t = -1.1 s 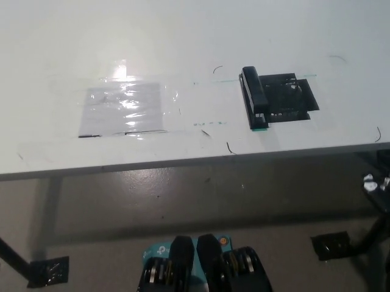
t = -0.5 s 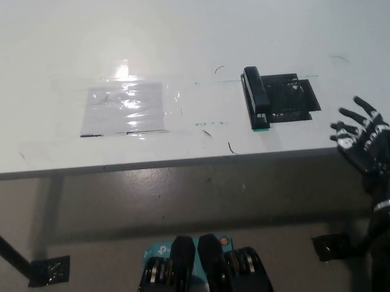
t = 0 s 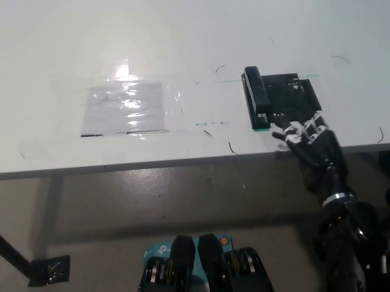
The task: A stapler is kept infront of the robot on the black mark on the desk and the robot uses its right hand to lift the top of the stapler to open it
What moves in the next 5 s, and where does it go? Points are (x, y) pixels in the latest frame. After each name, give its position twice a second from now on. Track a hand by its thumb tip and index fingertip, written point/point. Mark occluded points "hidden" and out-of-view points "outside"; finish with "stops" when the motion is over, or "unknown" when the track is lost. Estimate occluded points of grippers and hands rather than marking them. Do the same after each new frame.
black stapler: (257, 99) (256, 98) (257, 98) (257, 98) (257, 98) (255, 97) (252, 95) (252, 91) (252, 85) (253, 78) (253, 76)
right robot hand: (273, 134)/(307, 104) (266, 119)/(293, 112) (269, 103)/(288, 109) (268, 105)/(283, 111) (265, 112)/(278, 118) (262, 106)/(278, 117) (258, 92)/(275, 104) (254, 71)/(270, 82) (246, 43)/(262, 53) (238, 24)/(257, 35) (242, 17)/(260, 28)

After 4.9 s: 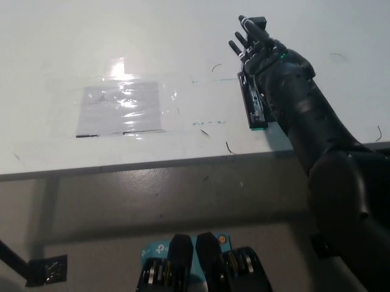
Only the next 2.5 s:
black stapler: (253, 75) (255, 78) (257, 88) (257, 97) stops
right robot hand: (241, 17)/(259, 28) (247, 19)/(266, 27) (258, 56)/(280, 63) (270, 98)/(293, 104) (291, 106)/(311, 108) (319, 103)/(335, 99)

